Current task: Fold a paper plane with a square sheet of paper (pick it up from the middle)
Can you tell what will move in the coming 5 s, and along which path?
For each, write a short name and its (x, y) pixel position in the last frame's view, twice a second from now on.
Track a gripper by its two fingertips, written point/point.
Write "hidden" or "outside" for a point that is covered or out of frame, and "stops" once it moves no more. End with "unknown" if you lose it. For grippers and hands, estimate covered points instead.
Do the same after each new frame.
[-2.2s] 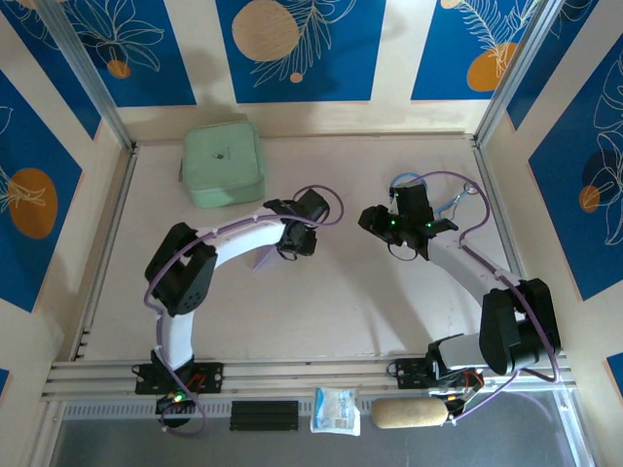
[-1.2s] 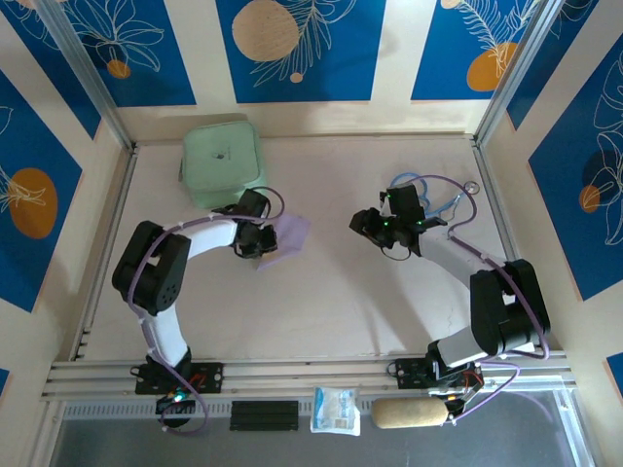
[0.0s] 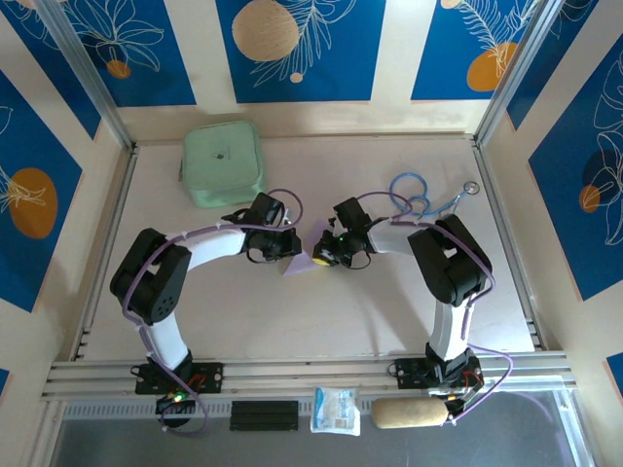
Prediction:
robot's left gripper: (298, 252)/(300, 251) (296, 262)/(296, 262) (297, 262)/(297, 262) (298, 256)/(301, 254) (299, 252)/(299, 252) (299, 252)/(299, 251) (298, 251)/(299, 251) (298, 251)/(298, 251) (290, 249)/(296, 247) (295, 253)/(313, 258) (311, 259)/(322, 273)
robot's right gripper: (315, 258)/(317, 259) (314, 257)/(316, 258) (327, 251)/(335, 257) (327, 254)/(336, 261) (327, 254)/(336, 261) (326, 256)/(333, 262) (321, 252)/(326, 256) (321, 252)/(324, 254) (324, 248)/(324, 248) (330, 248)/(330, 248) (335, 251)/(336, 251)

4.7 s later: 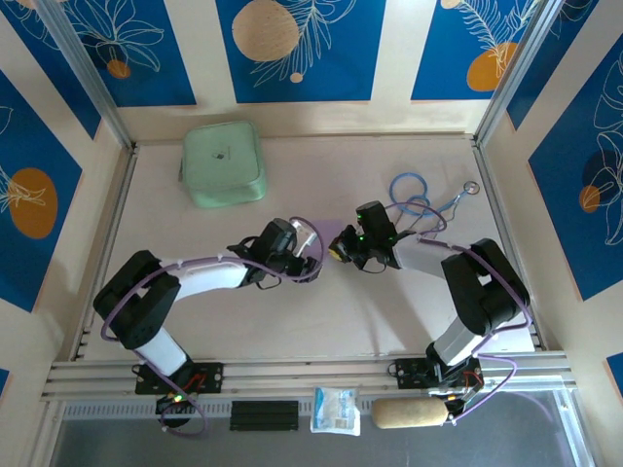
purple sheet of paper: (319, 242) (325, 245) (326, 246) (326, 247) (326, 248) (326, 249) (326, 249) (326, 249) (326, 249) (329, 252) (331, 254)
robot's left gripper: (302, 256)/(318, 266) (314, 263)/(323, 276) (317, 261)/(322, 269) (319, 262)/(322, 267) (317, 265)/(321, 270) (318, 265)/(323, 272) (319, 268)/(323, 273) (318, 266)/(325, 274) (319, 270)/(324, 275) (321, 272)/(322, 273) (324, 274)/(325, 275)
robot's right gripper: (332, 249)/(332, 250) (337, 250)/(337, 250) (338, 251)/(338, 251) (333, 246)/(340, 256) (337, 255)/(338, 257) (337, 255)/(337, 255) (337, 255)/(338, 257) (338, 257)/(338, 257) (337, 257)/(338, 257) (335, 254)/(342, 262) (337, 259)/(346, 268)

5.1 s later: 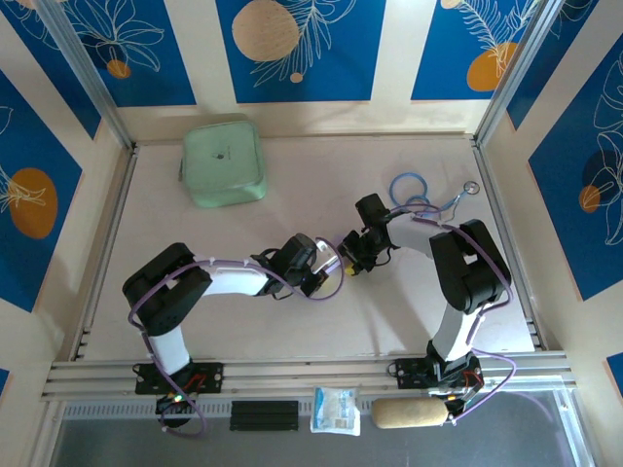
robot's left gripper: (324, 274)/(325, 275) (321, 272)/(327, 278) (321, 271)/(327, 279) (322, 274)/(325, 278) (322, 274)/(322, 275) (319, 265)/(319, 265) stops
robot's right gripper: (337, 261)/(345, 269) (339, 264)/(340, 266) (339, 264)/(340, 265) (336, 258)/(341, 264) (348, 240)/(359, 252) (355, 240)/(366, 252) (343, 243)/(353, 252) (328, 243)/(334, 248) (319, 243)/(325, 248) stops

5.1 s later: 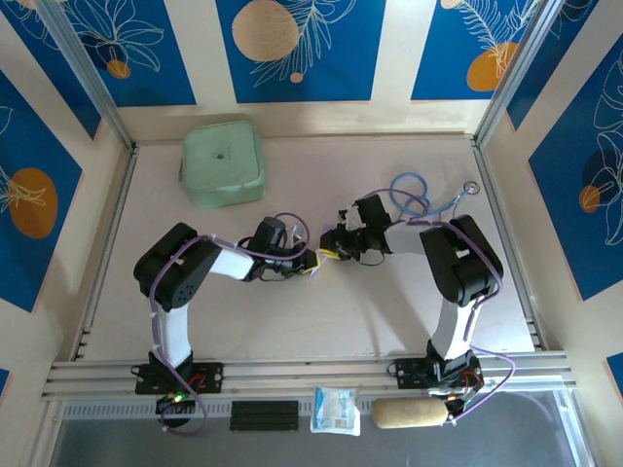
robot's left gripper: (318, 264)/(319, 263) (319, 264)/(319, 264) (318, 264)/(319, 264) (318, 264)/(319, 264) (317, 265)/(319, 264) (305, 270)/(310, 268) (319, 258)/(321, 257) (319, 266)/(321, 265) (318, 270)/(319, 269) (317, 272)/(317, 271) (307, 284)/(307, 284)

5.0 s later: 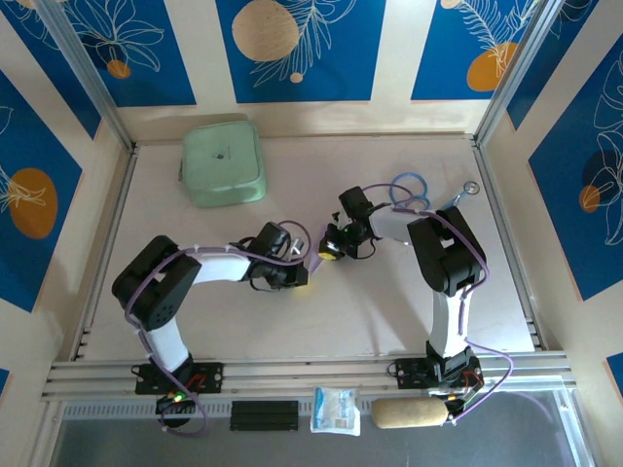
robot's left gripper: (307, 283)/(308, 283) (310, 268)/(310, 268) (317, 267)/(317, 267) (316, 268)/(316, 268) (316, 268)/(316, 268) (317, 268)/(317, 268) (317, 268)/(317, 268) (316, 269)/(316, 269) (315, 272)/(315, 272) (317, 269)/(318, 269) (326, 262)/(326, 262)
robot's right gripper: (323, 255)/(324, 255) (322, 254)/(323, 255) (322, 254)/(323, 255) (325, 248)/(326, 248) (326, 253)/(327, 253) (333, 246)/(334, 246) (342, 236)/(343, 236) (358, 220)/(358, 221) (338, 228)/(339, 229) (328, 250)/(328, 250) (328, 250)/(328, 250)

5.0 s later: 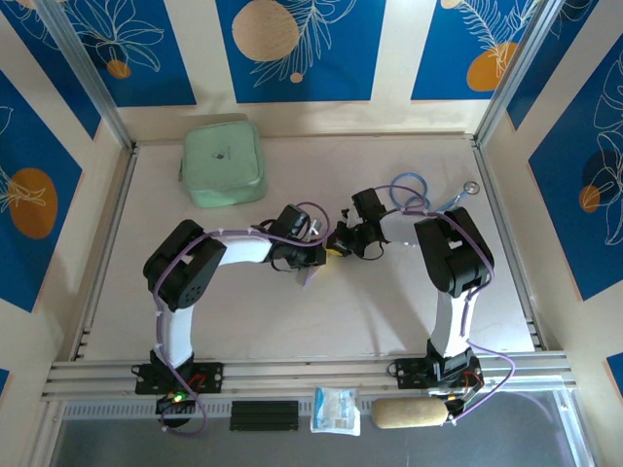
purple sheet of paper: (323, 250) (323, 250) (323, 251) (323, 251) (324, 251) (325, 250) (311, 244) (296, 248) (287, 261) (297, 261) (296, 261)
robot's left gripper: (326, 262)/(326, 262) (317, 272)/(317, 272) (296, 288)/(297, 288) (242, 247)/(269, 243) (226, 253)/(257, 245) (228, 257)/(258, 248) (224, 256)/(254, 246) (222, 262)/(245, 249) (247, 263)/(257, 255) (270, 266)/(278, 259) (279, 258)/(289, 250)
robot's right gripper: (328, 250)/(328, 250) (327, 251)/(328, 252) (327, 251)/(327, 251) (320, 237)/(333, 240) (312, 250)/(329, 252) (326, 250)/(336, 251) (326, 244)/(326, 244) (291, 242)/(291, 242) (298, 257)/(298, 257) (304, 260)/(304, 260) (304, 259)/(304, 260)

